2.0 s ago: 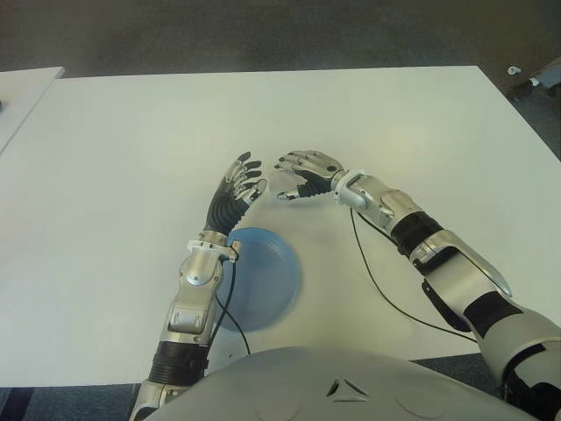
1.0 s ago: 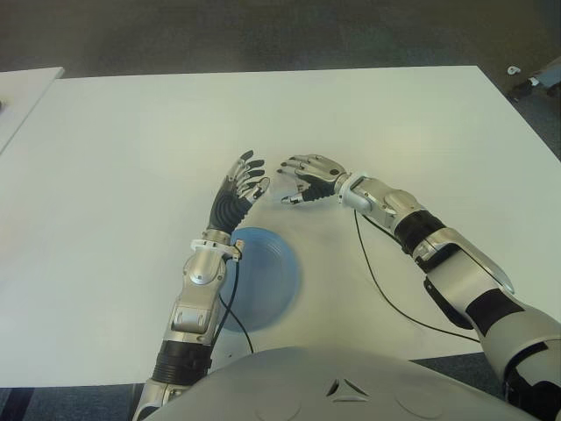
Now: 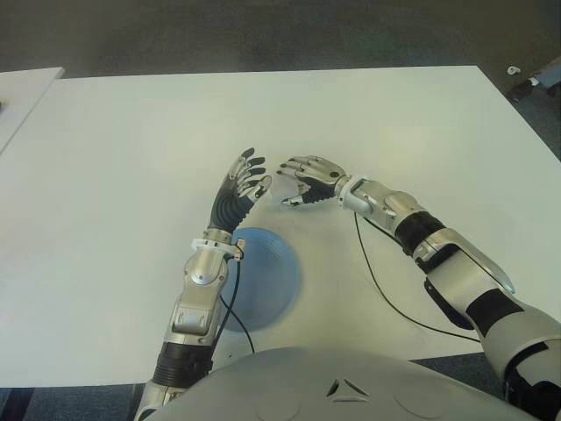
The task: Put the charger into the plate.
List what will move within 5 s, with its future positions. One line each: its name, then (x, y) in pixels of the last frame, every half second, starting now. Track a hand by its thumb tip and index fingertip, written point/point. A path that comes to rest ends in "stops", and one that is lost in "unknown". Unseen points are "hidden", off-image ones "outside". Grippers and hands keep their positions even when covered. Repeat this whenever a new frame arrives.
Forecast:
right robot hand: (282, 203)/(277, 172) (282, 203)/(276, 173) (281, 203)/(275, 172) (280, 201)/(274, 171) (279, 202)/(272, 172) (282, 212)/(274, 179) (281, 213)/(274, 181) (279, 211)/(270, 179) (278, 209)/(268, 173) (276, 199)/(272, 165) (275, 189)/(282, 163)

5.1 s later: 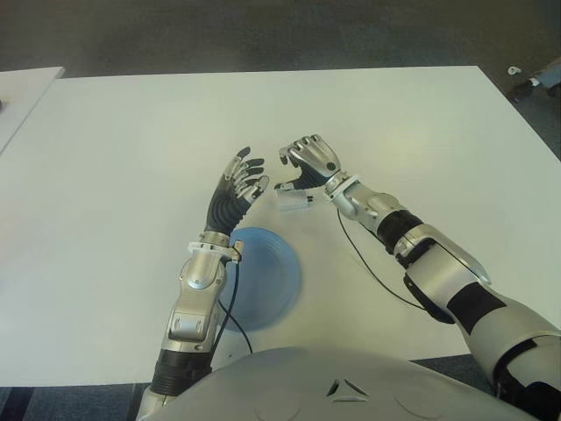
left robot hand: (266, 177)/(249, 148) (266, 177)/(248, 148) (266, 177)/(248, 149) (266, 178)/(247, 149) (265, 178)/(247, 149) (264, 177)/(246, 149) (261, 177)/(243, 149) (259, 176)/(242, 149) (259, 176)/(241, 149) (257, 176)/(240, 149) (249, 176)/(232, 149)
right robot hand: (275, 187)/(284, 163) (275, 189)/(282, 161) (273, 198)/(271, 161) (277, 207)/(272, 176) (280, 209)/(274, 183) (281, 209)/(274, 183) (281, 206)/(274, 181) (279, 201)/(272, 173) (281, 199)/(273, 170) (283, 198)/(275, 168) (287, 201)/(280, 172)

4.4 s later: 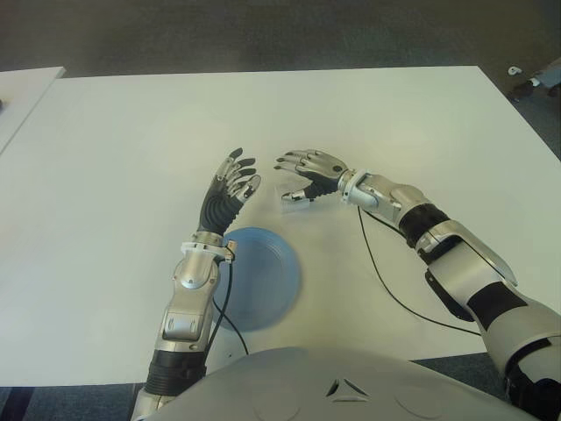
left robot hand: (259, 176)/(241, 149) (251, 176)/(233, 149) (243, 176)/(226, 148) (227, 178)/(208, 151) (224, 178)/(205, 151) (225, 177)/(205, 149) (227, 175)/(207, 148) stops
right robot hand: (282, 197)/(274, 168) (286, 200)/(279, 171) (290, 204)/(284, 174) (295, 208)/(288, 180) (295, 214)/(289, 183) (294, 217)/(288, 183) (294, 219)/(288, 183) (293, 219)/(289, 182) (293, 217)/(292, 181) (293, 215)/(296, 180) (293, 213)/(297, 178)

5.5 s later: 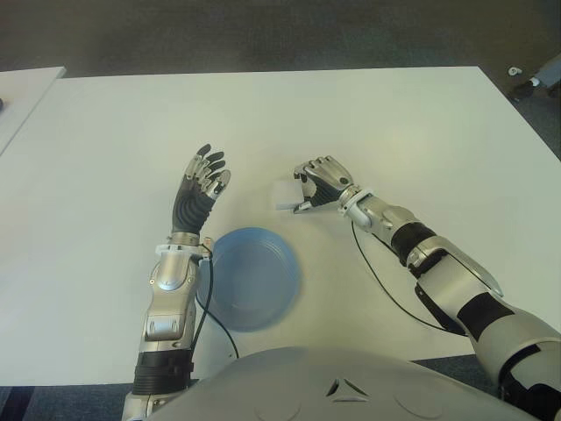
white charger: (290, 195) (293, 190) (296, 185) (292, 172) (286, 161) (279, 170) (276, 204) (275, 227) (276, 242) (276, 254) (272, 258)
left robot hand: (229, 171)/(209, 146) (229, 172)/(210, 146) (230, 172)/(211, 147) (231, 172)/(212, 147) (232, 171)/(213, 147) (234, 168)/(216, 145) (235, 165)/(218, 141) (236, 162)/(218, 139) (236, 159)/(218, 137) stops
right robot hand: (294, 211)/(297, 177) (298, 206)/(300, 172) (302, 200)/(302, 166) (299, 189)/(299, 152) (293, 181)/(294, 139) (288, 192)/(287, 145) (288, 226)/(281, 177) (289, 248)/(278, 199) (292, 263)/(277, 214) (294, 275)/(275, 225) (294, 277)/(270, 223)

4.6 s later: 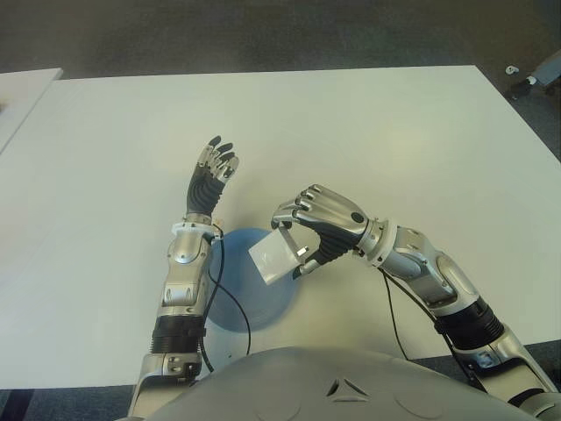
white charger: (276, 256) (270, 259) (265, 262) stops
right robot hand: (294, 277)/(274, 226) (294, 277)/(268, 222) (294, 278)/(262, 217) (294, 277)/(260, 213) (296, 266)/(265, 203) (294, 205)/(288, 147) (302, 172)/(312, 125) (309, 162)/(325, 121) (315, 167)/(331, 137) (318, 169)/(333, 145) (318, 171)/(334, 148)

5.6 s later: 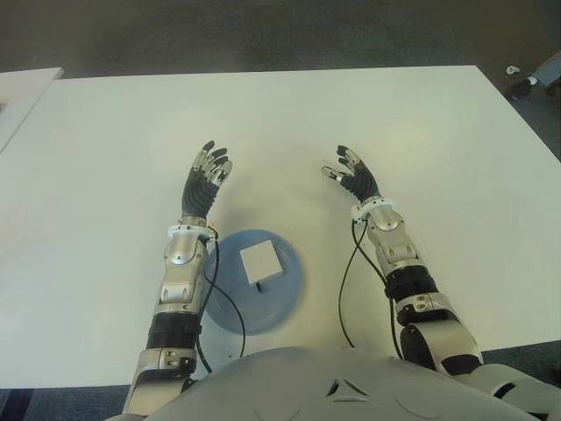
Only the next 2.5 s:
left robot hand: (231, 162)/(213, 142) (225, 161)/(207, 141) (217, 159)/(200, 141) (212, 159)/(195, 141) stops

